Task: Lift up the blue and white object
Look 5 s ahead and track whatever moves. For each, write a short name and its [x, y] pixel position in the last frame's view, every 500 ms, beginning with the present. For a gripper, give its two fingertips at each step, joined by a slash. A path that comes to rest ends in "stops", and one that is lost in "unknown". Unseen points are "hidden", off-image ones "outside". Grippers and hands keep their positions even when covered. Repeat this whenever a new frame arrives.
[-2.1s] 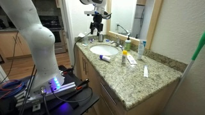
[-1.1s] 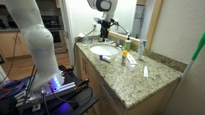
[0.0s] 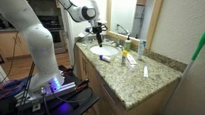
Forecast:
gripper: [101, 46]/[100, 44] [103, 47]/[103, 43] [106, 47]/[106, 43] [105, 50]/[106, 47] [102, 52]/[104, 49] [100, 53]/[102, 49] [99, 55]/[103, 51] [100, 58]/[104, 54] [101, 60]/[106, 57] [103, 60]/[106, 58] [104, 59]/[106, 57]

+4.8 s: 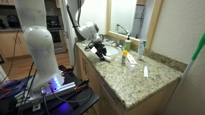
white bottle with blue cap: [105, 58] [106, 56] [105, 54] [100, 49] hidden hidden hidden hidden hidden hidden hidden
gripper: [104, 60]/[106, 58] [106, 58]/[108, 56] [102, 55]/[104, 53] [97, 50]/[99, 47] [95, 49]/[97, 46] [94, 43]/[95, 39] [97, 40]/[98, 36] [96, 40]/[98, 37] [98, 48]/[101, 46] [100, 48]/[104, 46] [104, 46]/[107, 46]

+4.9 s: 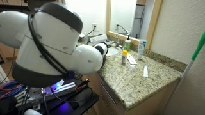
gripper: [103, 47]/[106, 46] [109, 44]/[113, 44] [115, 42]/[119, 43] [117, 47]/[121, 47] [113, 46]/[117, 46] [114, 49]/[117, 50] [117, 51]/[121, 51] [118, 51]/[122, 51] [117, 50]/[121, 51] [115, 55]/[122, 56] [115, 52]/[123, 53]

